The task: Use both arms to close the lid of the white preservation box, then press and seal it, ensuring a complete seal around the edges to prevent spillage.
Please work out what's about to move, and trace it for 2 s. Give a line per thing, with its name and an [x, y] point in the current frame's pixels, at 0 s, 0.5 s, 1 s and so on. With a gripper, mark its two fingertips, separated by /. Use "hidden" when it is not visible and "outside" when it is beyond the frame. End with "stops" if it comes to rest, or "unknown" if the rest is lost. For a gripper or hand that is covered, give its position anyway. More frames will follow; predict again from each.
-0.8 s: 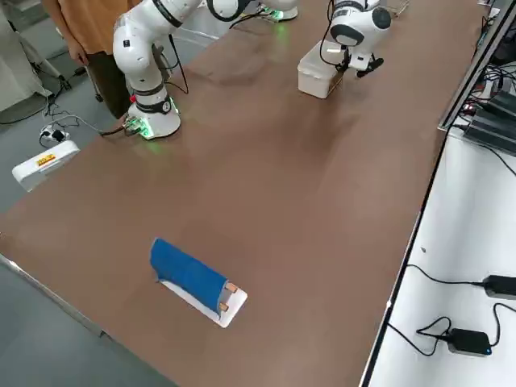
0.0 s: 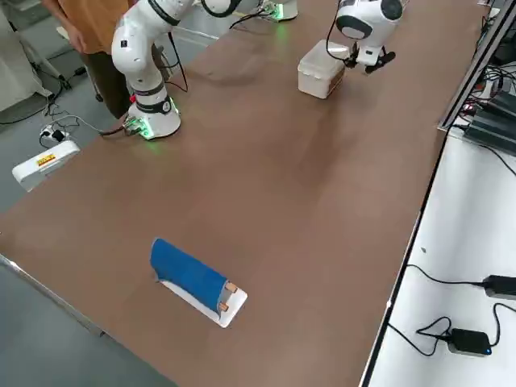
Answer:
black robot gripper: [349, 68]/[368, 55] [350, 65]/[372, 50] [352, 62]/[375, 45] [339, 57]/[362, 40] [320, 52]/[342, 35]

